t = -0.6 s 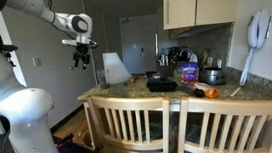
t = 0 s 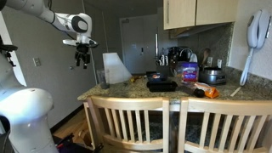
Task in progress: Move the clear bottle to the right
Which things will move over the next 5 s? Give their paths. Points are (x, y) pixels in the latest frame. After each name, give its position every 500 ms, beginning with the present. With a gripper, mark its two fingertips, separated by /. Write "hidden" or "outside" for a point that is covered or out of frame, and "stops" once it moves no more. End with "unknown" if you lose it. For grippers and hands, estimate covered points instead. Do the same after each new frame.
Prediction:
clear plastic bottle: (103, 79) (103, 79) (103, 79) (103, 79) (103, 79) (103, 79) (103, 79) (103, 79) (103, 79) (105, 78) (110, 75)
gripper: (86, 68)/(79, 66) (96, 66)/(91, 62) (96, 65)/(92, 62) (102, 66)/(99, 63) (106, 68)/(103, 64) (106, 70)/(104, 67) (106, 70)/(104, 67) (106, 73)/(104, 70) (106, 73)/(104, 71) (106, 74)/(105, 73) (111, 70)/(111, 70)

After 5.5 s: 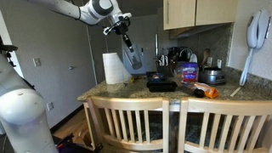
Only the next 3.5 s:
clear plastic bottle: (133, 57) (133, 58) (126, 56) (133, 55) (142, 66) (142, 67) (134, 77) (127, 88)
black plastic tray: (162, 86) (162, 86) (162, 86) (162, 86) (162, 86) (162, 86) (168, 84) (174, 82)
gripper: (133, 51)/(133, 51) (143, 59)/(143, 58) (130, 52)/(130, 52) (136, 46)/(135, 47) (146, 58)/(145, 59) (145, 61)/(145, 61) (144, 60)/(143, 60) (146, 57)/(141, 57)

